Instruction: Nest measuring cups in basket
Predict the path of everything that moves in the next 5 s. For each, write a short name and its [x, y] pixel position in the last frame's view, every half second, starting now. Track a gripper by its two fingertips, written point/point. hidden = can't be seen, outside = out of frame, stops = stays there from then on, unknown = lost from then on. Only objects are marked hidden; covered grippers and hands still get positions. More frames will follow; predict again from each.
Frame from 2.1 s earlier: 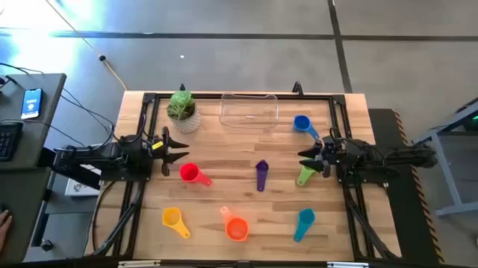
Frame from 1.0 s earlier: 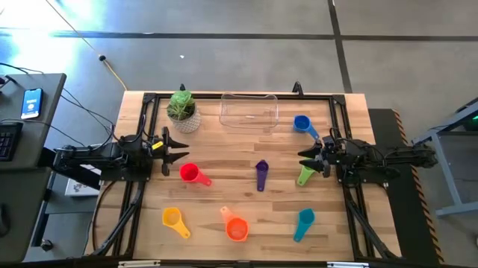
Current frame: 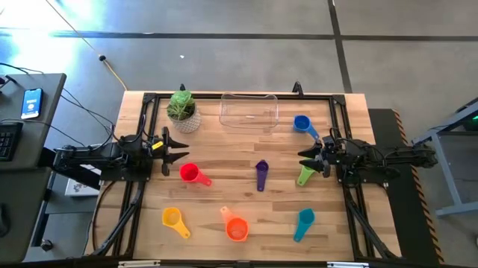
robot's left gripper: [189, 148]/[189, 153] [189, 148]/[189, 153] [189, 148]/[189, 153] [189, 148]/[189, 153] [189, 148]/[189, 153] [188, 145]/[189, 148] [183, 134]/[182, 138] [179, 129]/[179, 133] [187, 131]/[188, 136] stops
robot's right gripper: [299, 162]/[297, 155] [299, 162]/[297, 154] [299, 162]/[297, 154] [299, 152]/[298, 148] [301, 145]/[300, 142] [316, 130]/[311, 126] [320, 122]/[316, 115] [273, 147]/[275, 142] [248, 180]/[256, 178] [244, 203]/[253, 200] [247, 218]/[257, 215]

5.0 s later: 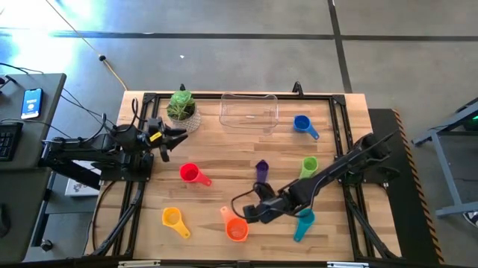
orange measuring cup: [235, 226] [235, 226] [236, 226] [236, 226] [237, 226] [238, 213] [239, 201] [240, 205] [242, 209] stops
robot's right gripper: [247, 218]/[257, 215] [245, 225]/[255, 223] [241, 226]/[251, 224] [244, 224]/[252, 222] [247, 223]/[248, 223] [247, 212]/[247, 212] [245, 193]/[245, 192] [246, 195]/[246, 195] [248, 202]/[248, 201] stops

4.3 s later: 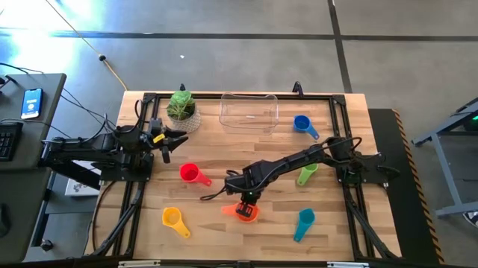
red measuring cup: [193, 174] [193, 174] [193, 174] [193, 174] [193, 174] [193, 174] [193, 174] [193, 174] [193, 173] [194, 173] [208, 178]
robot's left gripper: [187, 134]/[188, 138] [187, 134]/[189, 138] [187, 134]/[189, 138] [188, 138]/[189, 143] [186, 140]/[187, 145] [188, 157]/[189, 162] [187, 173]/[187, 179] [191, 178]/[190, 184] [190, 177]/[190, 183] [190, 180]/[190, 180] [200, 181]/[200, 181]
robot's right gripper: [249, 202]/[249, 202] [249, 203]/[249, 202] [248, 205]/[250, 200] [245, 198]/[248, 193] [240, 179]/[244, 175] [237, 152]/[241, 147] [242, 134]/[246, 129] stops

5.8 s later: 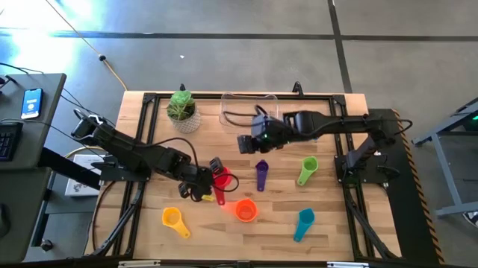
robot's left gripper: [215, 182]/[215, 182] [214, 185]/[214, 185] [211, 180]/[210, 180] [212, 181]/[212, 182] [214, 182]/[213, 182] [215, 179]/[212, 181] [208, 176]/[204, 178] [201, 168]/[199, 173] [198, 165]/[198, 170] stops
robot's right gripper: [242, 150]/[248, 149] [236, 168]/[243, 167] [236, 170]/[242, 169] [234, 169]/[241, 169] [235, 171]/[241, 170] [235, 171]/[241, 170] [234, 161]/[240, 160] [233, 150]/[237, 145] [215, 132]/[217, 125] [210, 147]/[210, 140] [211, 164]/[210, 156]

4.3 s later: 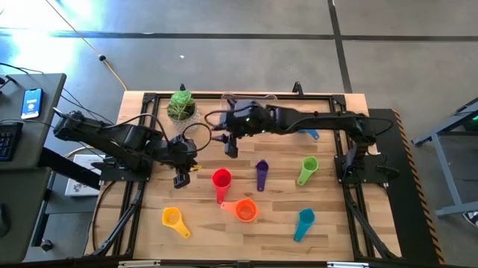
red measuring cup: [222, 183] [222, 183] [222, 183] [222, 183] [222, 183] [222, 184] [219, 177] [217, 173] [218, 180] [223, 187] [247, 176]
robot's left gripper: [197, 164]/[197, 169] [196, 164]/[196, 168] [196, 164]/[196, 168] [196, 163]/[197, 167] [196, 161]/[197, 165] [196, 161]/[197, 165] [196, 161]/[197, 165] [194, 156]/[194, 161] [189, 152]/[189, 157] stops
robot's right gripper: [211, 140]/[212, 132] [209, 157]/[209, 149] [213, 168]/[212, 161] [217, 174]/[215, 167] [221, 175]/[220, 169] [221, 171]/[221, 170] [223, 167]/[223, 166] [227, 164]/[227, 164] [228, 174]/[228, 174] [237, 181]/[237, 181] [266, 170]/[266, 170]

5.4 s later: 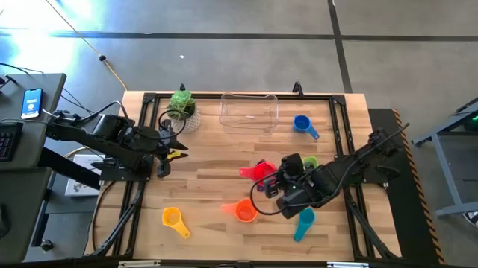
red measuring cup: [261, 172] [258, 183] [249, 189] [253, 176] [258, 162] [266, 144] [268, 121] [273, 113] [280, 123] [284, 140] [286, 159]
robot's left gripper: [188, 150]/[188, 155] [188, 150]/[188, 154] [188, 150]/[188, 154] [188, 148]/[188, 153] [188, 146]/[189, 151] [188, 146]/[189, 150] [191, 145]/[192, 149] [191, 142]/[192, 146] [191, 140]/[192, 144] stops
robot's right gripper: [275, 172]/[275, 172] [273, 183]/[273, 183] [264, 189]/[264, 189] [261, 176]/[261, 176] [271, 160]/[271, 160] [277, 141]/[277, 141] [279, 113]/[279, 113] [285, 106]/[285, 106] [291, 110]/[291, 110] [297, 126]/[297, 126] [290, 147]/[290, 147]

